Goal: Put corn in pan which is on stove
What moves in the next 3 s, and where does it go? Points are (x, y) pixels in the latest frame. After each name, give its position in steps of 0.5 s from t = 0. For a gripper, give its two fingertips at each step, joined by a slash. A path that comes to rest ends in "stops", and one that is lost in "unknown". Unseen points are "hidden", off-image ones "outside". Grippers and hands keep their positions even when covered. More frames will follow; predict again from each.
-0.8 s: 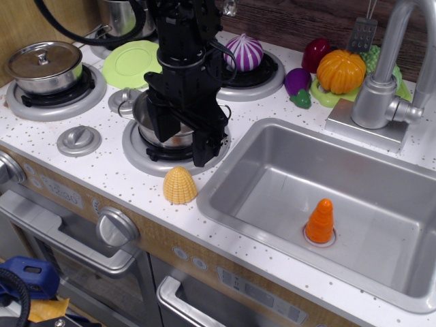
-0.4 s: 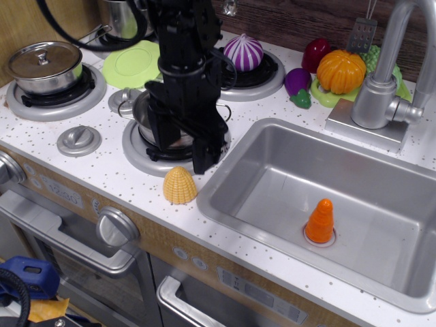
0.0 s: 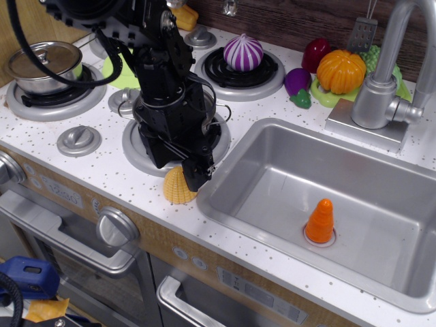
yellow toy corn: (180, 186) (178, 173) (176, 160) (173, 120) (175, 83) (179, 91) (178, 108)
black robot gripper: (164, 165)/(195, 188) (166, 156)/(193, 176) (168, 147)/(191, 164) (168, 107)/(187, 124) (171, 71)/(188, 88) (174, 78)/(190, 94) (171, 91)/(188, 108)

